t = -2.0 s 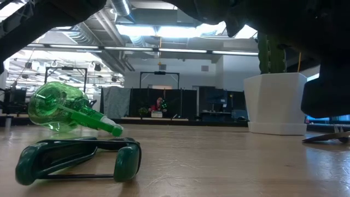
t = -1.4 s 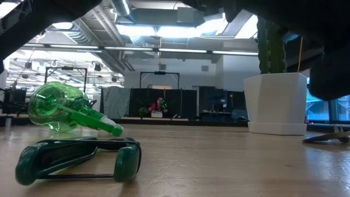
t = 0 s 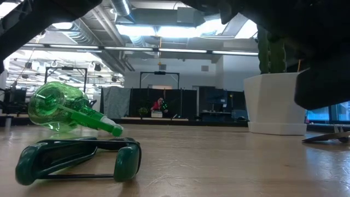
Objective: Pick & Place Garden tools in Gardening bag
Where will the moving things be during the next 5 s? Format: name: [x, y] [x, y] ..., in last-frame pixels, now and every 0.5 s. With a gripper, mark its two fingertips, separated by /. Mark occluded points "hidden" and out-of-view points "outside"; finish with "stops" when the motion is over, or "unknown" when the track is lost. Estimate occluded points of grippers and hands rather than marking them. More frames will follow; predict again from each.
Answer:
robot's left gripper: outside outside outside outside [313, 58]/[318, 67] [329, 70]/[329, 65] outside outside outside outside outside

